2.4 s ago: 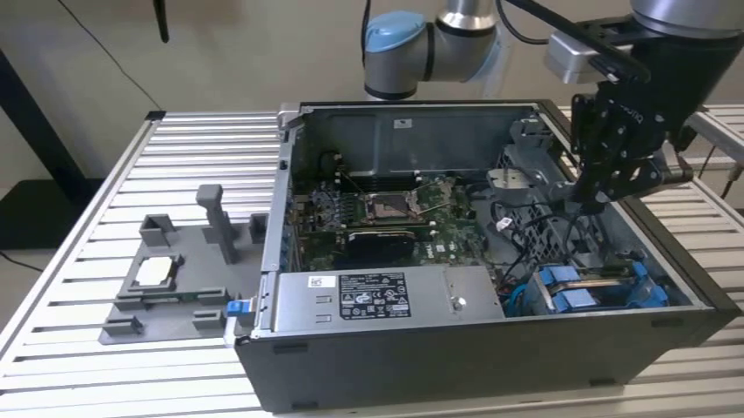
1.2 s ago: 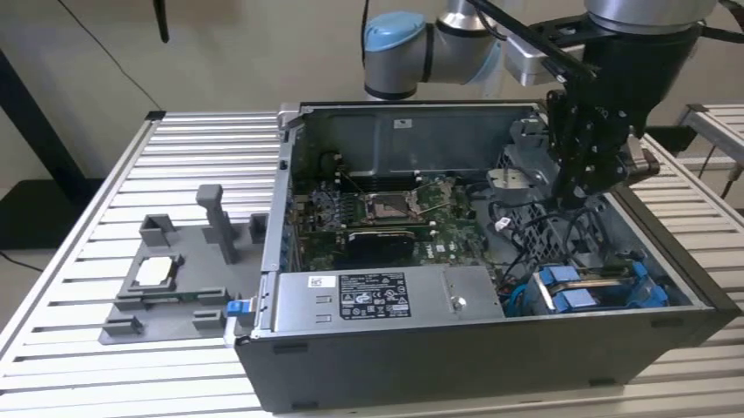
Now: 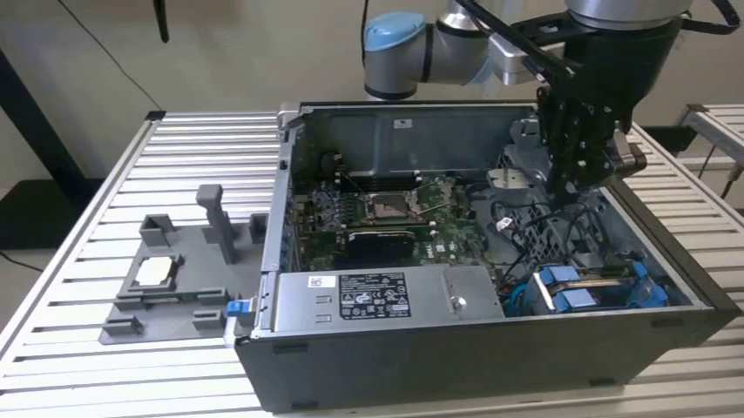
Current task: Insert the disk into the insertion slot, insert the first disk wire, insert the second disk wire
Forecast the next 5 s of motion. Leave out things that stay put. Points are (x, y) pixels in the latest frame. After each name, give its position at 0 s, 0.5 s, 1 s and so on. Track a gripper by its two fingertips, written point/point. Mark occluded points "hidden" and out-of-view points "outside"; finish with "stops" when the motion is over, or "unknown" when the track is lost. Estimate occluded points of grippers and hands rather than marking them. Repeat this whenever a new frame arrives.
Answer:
gripper: (556, 191)/(564, 202) (550, 193)/(558, 204) (545, 195)/(553, 206) (545, 197)/(553, 208) (547, 203)/(551, 208) (546, 203)/(550, 208) (544, 202)/(550, 209) (542, 201)/(550, 211) (544, 205)/(547, 209) (550, 210)/(553, 215) (559, 215)/(562, 219)

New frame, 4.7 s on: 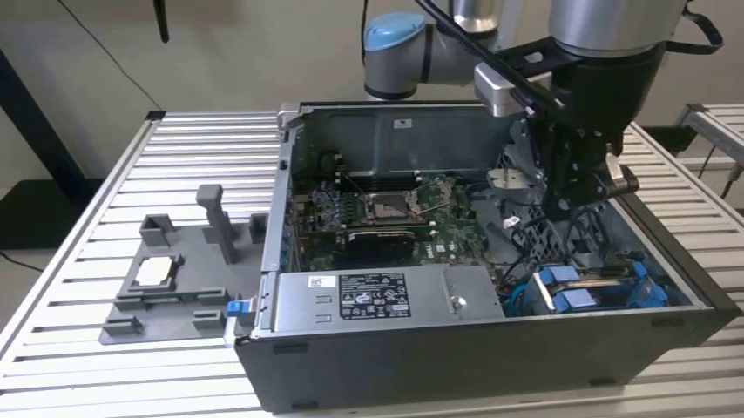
black disk cable with white tag: (525, 228) (528, 228) (531, 228) (534, 229) (538, 230) (541, 231) stops
gripper: (553, 212)/(557, 217) (562, 217)/(565, 221) (568, 222)/(572, 227) (575, 227)/(579, 232) (582, 233)/(586, 237) (586, 235)/(590, 240) (587, 235)/(590, 240) (588, 237)/(591, 241) (592, 243)/(596, 248) (592, 250)/(595, 254) (592, 252)/(595, 257)

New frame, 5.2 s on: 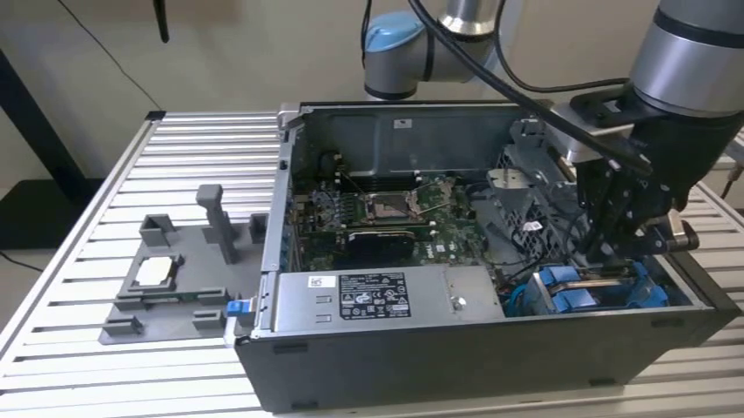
gripper: (592, 253)/(595, 258) (592, 256)/(595, 261) (593, 257)/(597, 262) (592, 259)/(596, 263) (592, 260)/(595, 265) (592, 262)/(595, 267) (591, 264)/(594, 269) (591, 265)/(595, 272) (593, 257)/(600, 268) (600, 245)/(608, 257) (605, 236)/(613, 247)

